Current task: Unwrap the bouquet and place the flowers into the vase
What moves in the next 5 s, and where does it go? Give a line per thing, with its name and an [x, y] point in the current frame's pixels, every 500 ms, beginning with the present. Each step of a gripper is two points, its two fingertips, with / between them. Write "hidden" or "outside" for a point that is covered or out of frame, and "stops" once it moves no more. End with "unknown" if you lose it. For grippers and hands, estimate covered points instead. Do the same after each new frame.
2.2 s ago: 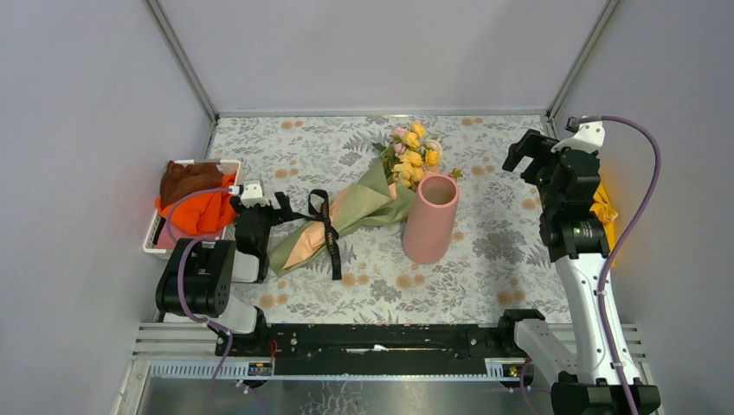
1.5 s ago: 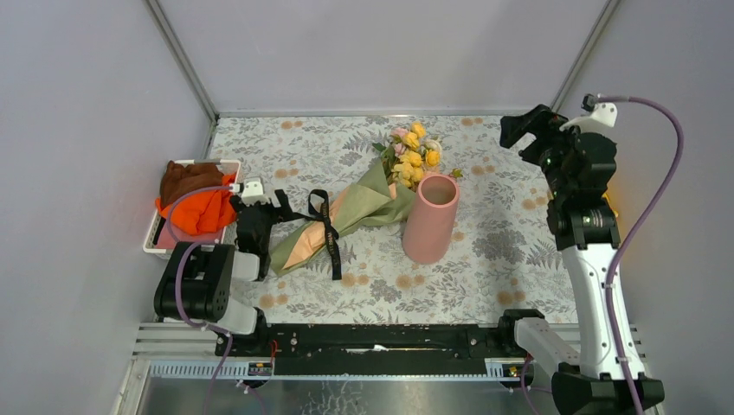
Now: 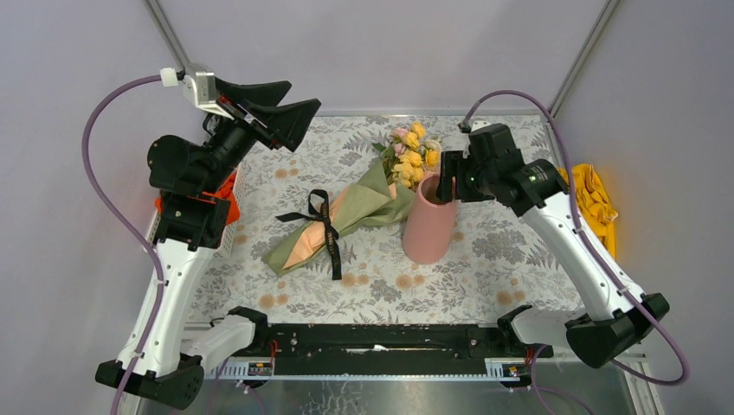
pink vase: [430, 219] [427, 218] [414, 209] [443, 208] [468, 204] [488, 198] [498, 193] [501, 191] [505, 188] stops
robot's left gripper: [287, 81]/[314, 96] [284, 114]/[308, 120] [284, 124]/[305, 126] [288, 130]/[309, 130] [294, 133]/[315, 132] [299, 137]/[320, 137] [302, 138]/[323, 137] [306, 140]/[326, 139] [309, 142]/[329, 140] [300, 153]/[323, 145] [303, 182]/[322, 173]
robot's right gripper: [438, 193]/[463, 191] [438, 194]/[449, 193] [440, 193]/[447, 192] [465, 190]/[472, 189] [507, 186]/[514, 187] [516, 183]/[523, 184] [522, 178]/[528, 179] [521, 167]/[536, 170] [522, 153]/[546, 159] [501, 108]/[527, 114] [391, 224]/[411, 218]

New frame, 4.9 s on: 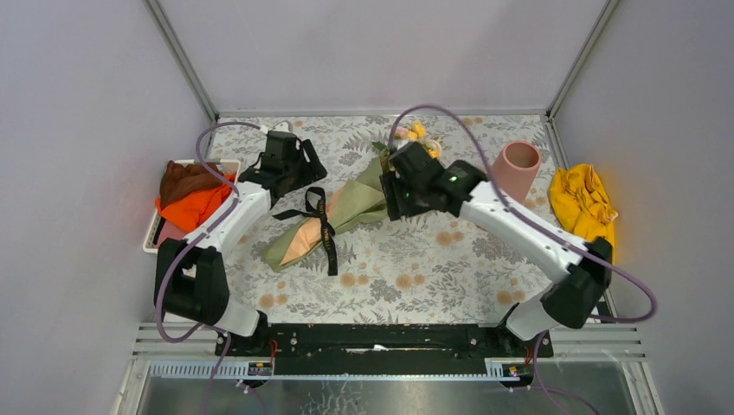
black ribbon: [318, 222] [335, 226] [352, 230] [365, 233] stops
robot's left gripper: [303, 179]/[323, 170] [303, 209]/[318, 201] [313, 221]/[324, 216] [346, 232]/[356, 228] [328, 197]/[341, 193] [276, 175]/[297, 161] [249, 191]/[271, 171] [253, 193]/[277, 174] [253, 195]/[277, 177] stops
robot's right gripper: [390, 212]/[410, 206] [379, 231]/[398, 226] [387, 203]/[405, 202] [377, 178]/[394, 176] [385, 170]/[405, 167] [356, 217]/[371, 207] [352, 224]/[364, 213] [350, 224]/[359, 215] [352, 225]/[357, 220] [353, 219]/[353, 219] [351, 216]/[351, 216]

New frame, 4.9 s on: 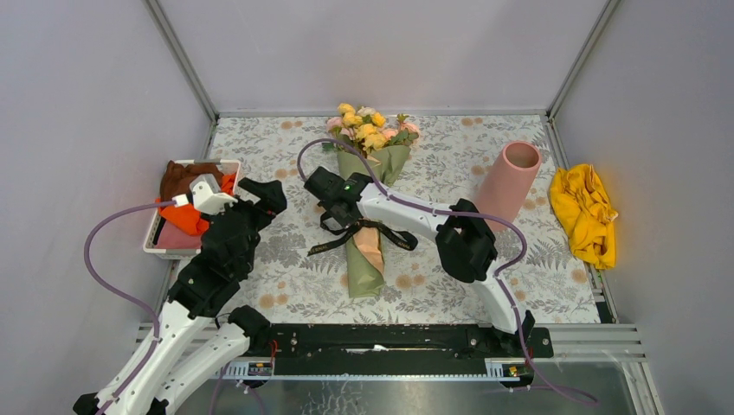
black ribbon: [361, 232] [352, 224] [349, 213] [349, 206] [352, 204] [355, 204] [358, 203] [359, 203] [359, 208] [358, 228] [362, 226]
robot's left gripper: [253, 200]/[278, 181] [256, 204]/[282, 186] [273, 213]/[299, 197] [298, 218]/[325, 208] [318, 229]/[336, 226] [325, 229]/[343, 229] [332, 235]/[347, 236] [343, 237]/[346, 237] [345, 238]/[345, 238] [344, 239]/[348, 239] [346, 238]/[352, 238]
robot's right gripper: [352, 217]/[352, 217] [342, 193]/[342, 193] [335, 148]/[335, 148] [342, 116]/[342, 116] [353, 108]/[353, 108] [362, 109]/[362, 109] [370, 106]/[370, 106] [372, 114]/[372, 114] [374, 118]/[374, 118] [362, 128]/[391, 119] [365, 136]/[395, 127]

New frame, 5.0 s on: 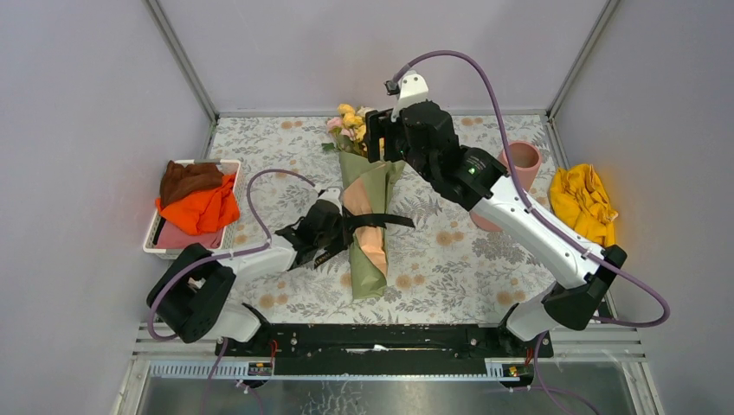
bouquet in green and peach paper: [370, 194] [370, 194] [369, 194] [369, 194] [367, 193] [361, 191] stops
black ribbon: [362, 226] [364, 223] [366, 220] [354, 209] [335, 199] [323, 197] [320, 197] [317, 196] [316, 194] [312, 204] [313, 236]
robot's left gripper: [347, 237]/[352, 237] [353, 230]/[353, 230] [345, 210]/[345, 210] [316, 171]/[316, 171] [265, 152]/[265, 152] [254, 157]/[254, 157] [249, 153]/[249, 153] [246, 151]/[246, 151] [247, 151]/[247, 151] [246, 151]/[251, 149] [273, 171]/[299, 162]
robot's right gripper: [366, 136]/[395, 128] [369, 141]/[397, 133] [369, 153]/[396, 146] [368, 167]/[394, 160] [359, 190]/[380, 183] [354, 209]/[370, 203] [353, 222]/[365, 216] [353, 231]/[365, 225] [347, 218]/[352, 216] [349, 212]/[349, 212] [360, 198]/[360, 198]

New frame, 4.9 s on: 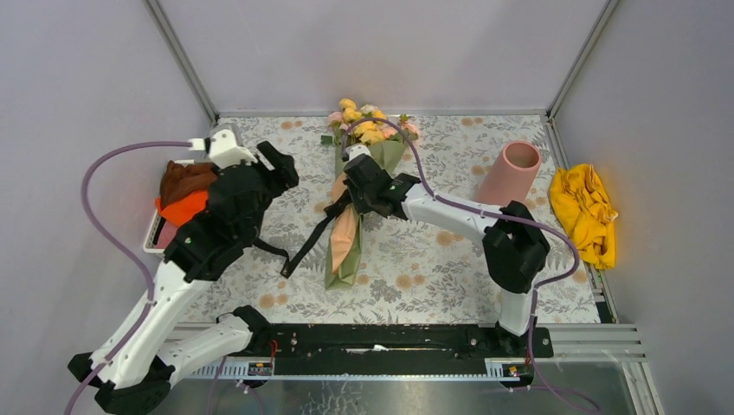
black ribbon: [312, 237] [320, 229] [326, 221] [330, 216] [336, 211] [346, 204] [355, 203] [360, 219] [356, 229] [349, 229] [343, 231]
robot's left gripper: [263, 167]/[290, 157] [323, 202]/[339, 200] [344, 201]/[352, 200] [345, 203]/[358, 203] [354, 196]/[354, 196] [341, 197]/[341, 197] [327, 202]/[327, 202] [321, 215]/[321, 215] [320, 203]/[320, 203] [310, 192]/[310, 192] [289, 171]/[293, 170]
robot's right gripper: [359, 202]/[359, 202] [363, 192]/[363, 192] [367, 193]/[367, 193] [369, 195]/[369, 195] [373, 199]/[373, 199] [393, 204]/[393, 204] [411, 209]/[411, 209] [404, 203]/[420, 201] [366, 221]/[379, 216] [360, 225]/[373, 219] [359, 228]/[373, 222]

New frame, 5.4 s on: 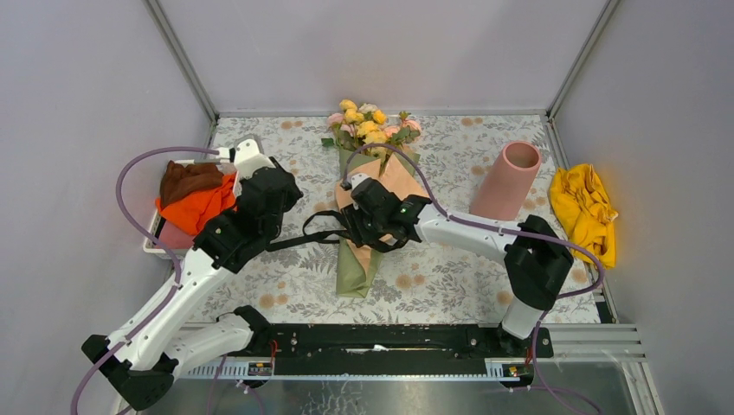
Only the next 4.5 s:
black ribbon: [338, 233] [339, 232] [350, 229] [359, 230] [362, 234] [364, 235] [366, 232] [373, 225] [385, 219] [389, 225]
robot's left gripper: [286, 176]/[290, 174] [284, 180]/[289, 178] [288, 186]/[294, 183] [329, 193]/[336, 192] [315, 186]/[323, 183] [291, 187]/[305, 181] [290, 188]/[304, 182] [297, 193]/[311, 187] [322, 195]/[335, 192] [349, 195]/[362, 193]
robot's right gripper: [353, 239]/[366, 232] [356, 241]/[362, 237] [370, 223]/[370, 223] [402, 217]/[408, 215] [384, 218]/[396, 214] [352, 225]/[362, 219] [359, 216]/[359, 216] [367, 200]/[367, 200] [411, 189]/[411, 189] [433, 181]/[436, 180]

